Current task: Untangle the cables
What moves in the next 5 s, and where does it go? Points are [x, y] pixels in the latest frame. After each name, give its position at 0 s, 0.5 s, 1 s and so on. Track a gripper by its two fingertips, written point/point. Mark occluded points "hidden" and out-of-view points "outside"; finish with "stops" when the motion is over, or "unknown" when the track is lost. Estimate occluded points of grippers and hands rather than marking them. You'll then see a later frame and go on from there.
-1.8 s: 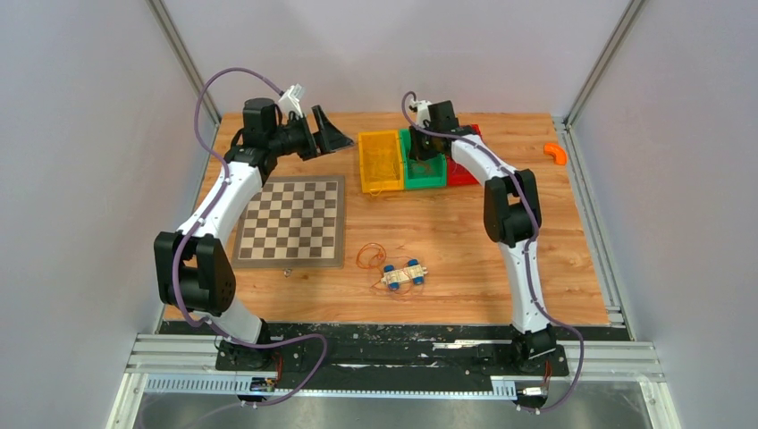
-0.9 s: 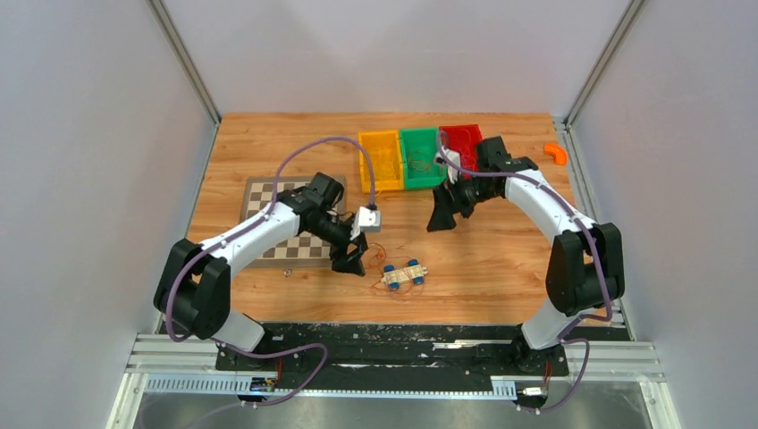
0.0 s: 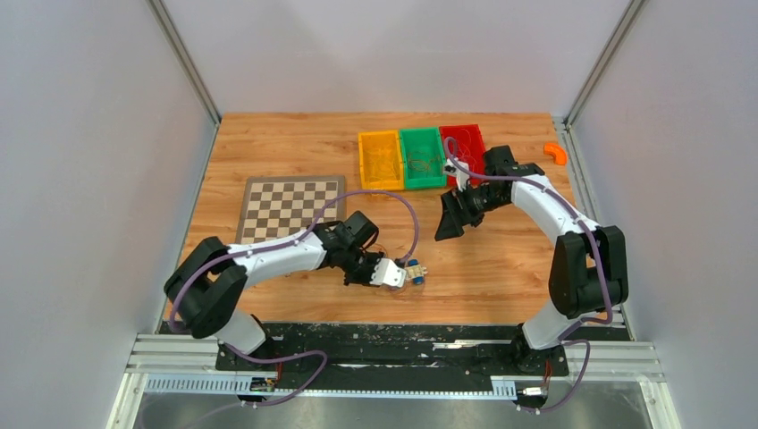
orange cable: [374, 258] [390, 232] [390, 231] [386, 227] [397, 165] [407, 91] [406, 87] [413, 89] [413, 123] [386, 166] [388, 155]
thin pink cable: [386, 275] [398, 223] [404, 218] [400, 218] [403, 219] [409, 220] [413, 221] [417, 222] [414, 222] [405, 219] [405, 219]
robot's left gripper: [374, 284]/[374, 284] [393, 213]/[393, 213] [393, 212]/[393, 212] [396, 211]/[396, 211] [371, 215]/[375, 226] [362, 206]/[371, 224] [373, 174]/[384, 192] [386, 175]/[394, 186] [392, 166]/[392, 166] [402, 147]/[402, 147] [399, 136]/[399, 136]
robot's right gripper: [435, 238]/[448, 228] [434, 202]/[445, 187] [424, 195]/[431, 171] [391, 196]/[393, 189] [387, 134]/[388, 133] [414, 54]/[415, 54] [405, 53]/[405, 52] [405, 52]/[405, 51] [421, 138]/[425, 133] [388, 176]/[393, 163] [373, 166]/[377, 159]

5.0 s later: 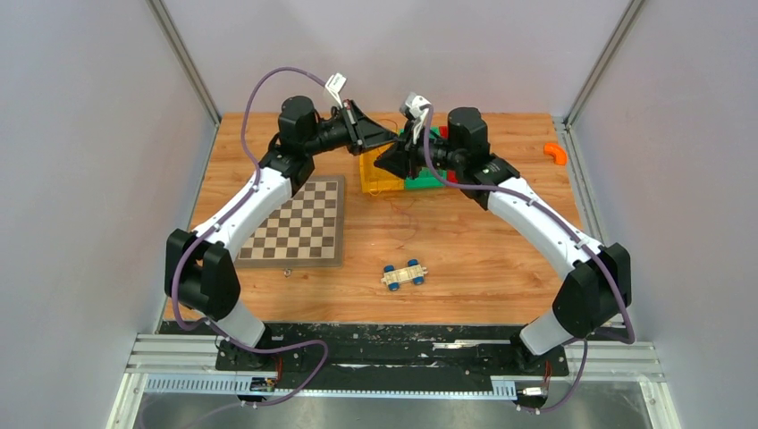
orange cable: [388, 154] [393, 166] [389, 175] [396, 160] [420, 95] [443, 72] [428, 73] [418, 61] [444, 64] [422, 73] [423, 127]
robot's left gripper: [400, 137]/[400, 137] [358, 148]/[370, 151] [375, 166]/[379, 184] [387, 164]/[390, 175] [385, 204]/[385, 204] [363, 254]/[363, 254] [363, 250]/[363, 250] [364, 244]/[364, 244] [366, 237]/[366, 237] stops
robot's right gripper: [374, 164]/[376, 160] [393, 141]/[393, 140] [390, 144]/[390, 143] [389, 146]/[389, 146] [419, 86]/[420, 85] [442, 31]/[443, 30] [431, 41]/[432, 40] [429, 30]/[429, 30] [440, 6]/[440, 6] [428, 42]/[428, 42] [420, 117]/[421, 117]

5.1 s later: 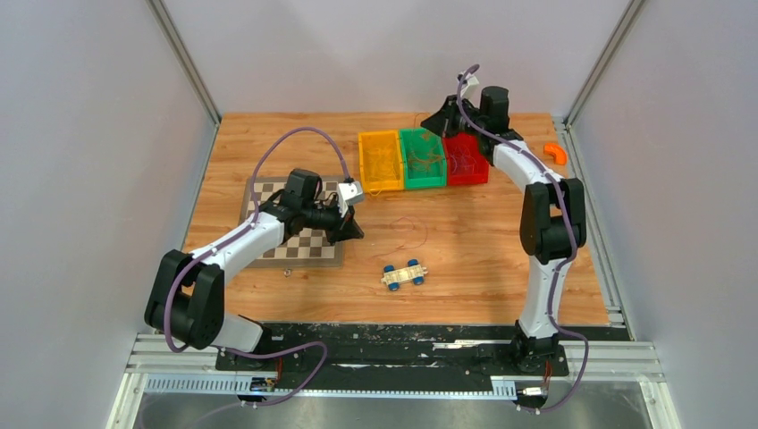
orange cable: [424, 143] [420, 160] stops
thin pink cable: [407, 232] [407, 232] [407, 229] [425, 218] [431, 226] [431, 226] [431, 226] [440, 234] [463, 157] [474, 94] [468, 133]
robot's left gripper: [363, 236]/[363, 236] [362, 236]/[362, 236] [373, 224]/[373, 224] [438, 198]/[439, 200] [418, 175]/[433, 195] [373, 197]/[391, 210] [370, 192]/[387, 207] [365, 193]/[383, 207] [363, 190]/[382, 205] [358, 180]/[378, 193] [353, 178]/[374, 187]
robot's right gripper: [421, 124]/[422, 124] [412, 147]/[418, 146] [415, 143]/[435, 131] [465, 161]/[486, 153] [460, 190]/[484, 186] [430, 220]/[458, 214] [424, 216]/[445, 209] [438, 213]/[438, 213] [458, 134]/[458, 134] [488, 80]/[489, 80] [481, 114]/[482, 114]

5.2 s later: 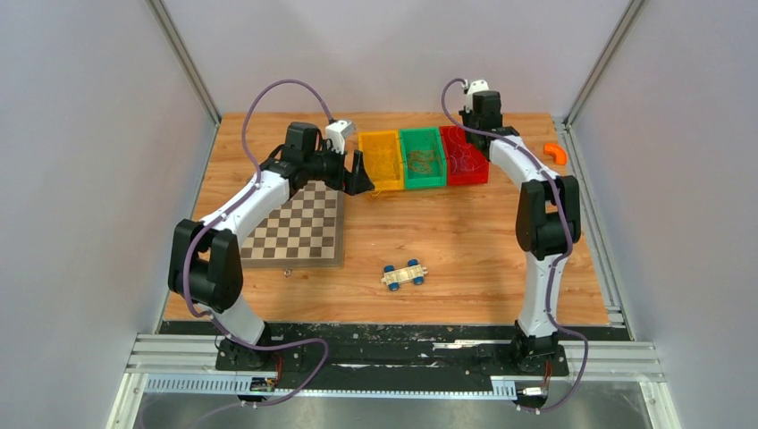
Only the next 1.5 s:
robot's left gripper: [353, 178]/[374, 187] [352, 178]/[373, 186] [347, 176]/[369, 185] [291, 127]/[319, 133]
robot's right gripper: [474, 132]/[475, 131] [462, 153]/[468, 152] [457, 125]/[485, 119] [480, 123]/[513, 114]

